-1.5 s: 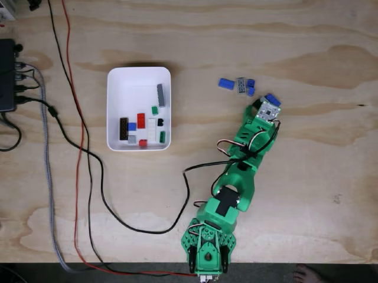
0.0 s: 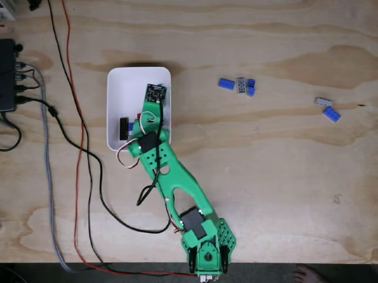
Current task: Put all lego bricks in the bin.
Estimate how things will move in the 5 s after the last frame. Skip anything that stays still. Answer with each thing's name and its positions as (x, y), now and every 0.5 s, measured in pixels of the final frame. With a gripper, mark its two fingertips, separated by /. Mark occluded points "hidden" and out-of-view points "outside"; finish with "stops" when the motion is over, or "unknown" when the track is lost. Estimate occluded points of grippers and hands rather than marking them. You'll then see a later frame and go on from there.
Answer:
gray brick: (324, 102) (324, 102) (324, 102) (324, 102) (324, 101) (331, 104) hidden hidden hidden (122, 139) (122, 139)
long blue brick: (331, 114) (331, 114) (331, 114) hidden (331, 113) hidden (360, 137) (374, 164) stops
gripper: (152, 127)/(148, 126) (197, 103)/(179, 90) (299, 119)/(286, 104) (319, 119)/(309, 104) (333, 115)/(324, 101) (334, 115)/(329, 108) (334, 114)/(333, 112) (281, 110)/(280, 109) (139, 128)/(136, 127) (202, 111)/(191, 98) (326, 162)/(324, 148)

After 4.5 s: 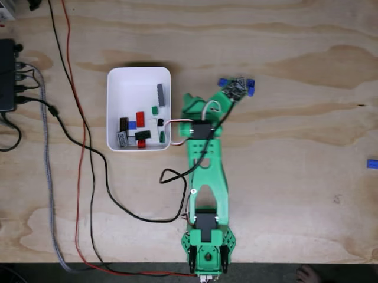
long blue brick: (374, 164) (374, 164) (374, 164) (375, 164) (376, 163) hidden hidden (144, 121) stops
long red brick: (140, 119) (140, 119) (140, 119) (140, 119) (140, 119) hidden hidden (139, 111) stops
gripper: (202, 111)/(191, 98) (326, 162)/(324, 148) (363, 175)/(363, 161) outside (376, 169)/(376, 165) (289, 97)/(288, 93) (141, 135)/(137, 134) (193, 106)/(177, 93) (240, 105)/(226, 98) (240, 91)/(227, 85) (237, 83)/(223, 78)

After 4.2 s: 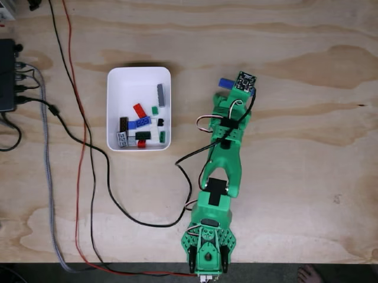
long blue brick: (226, 84) (227, 83) (229, 83) (230, 83) (174, 80) (133, 120) stops
small blue brick: (250, 91) (250, 91) (250, 91) (250, 91) (250, 91) (250, 91) (250, 91) hidden hidden hidden (246, 98)
gripper: (238, 100)/(225, 94) (240, 90)/(229, 85) (236, 82)/(223, 78) (236, 86)/(227, 83) (176, 84)/(166, 81) (166, 97)/(144, 88) (266, 110)/(251, 100) (265, 98)/(252, 91) (261, 89)/(252, 86) (252, 88)/(252, 88) (188, 107)/(178, 101)

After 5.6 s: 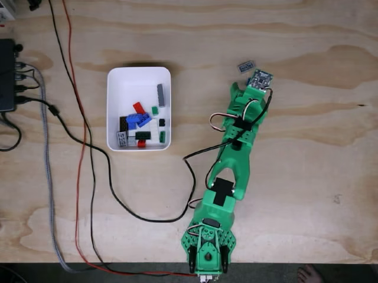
small blue brick: (250, 82) (250, 82) hidden (250, 82) (250, 82) (250, 82) (250, 82) hidden hidden (131, 143) (131, 143)
gripper: (258, 90)/(244, 83) (255, 97)/(245, 93) (244, 93)/(241, 92) (147, 119)/(139, 115) (189, 101)/(173, 89) (261, 95)/(247, 90) (264, 85)/(253, 82) (254, 82)/(251, 81) (141, 121)/(138, 119) (181, 102)/(166, 92) (252, 87)/(237, 81)

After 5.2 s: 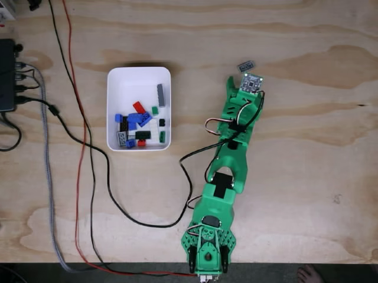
gray brick: (246, 67) (246, 67) (246, 67) (246, 67) (248, 66) (258, 61) (260, 61) hidden hidden hidden (143, 133)
gripper: (254, 81)/(240, 76) (252, 73)/(238, 69) (253, 63)/(241, 61) (252, 75)/(241, 72) (256, 71)/(245, 68) (258, 68)/(255, 67) (268, 63)/(255, 59) (266, 69)/(263, 68) (154, 76)/(150, 75) (139, 121)/(130, 118) (212, 126)/(208, 123)

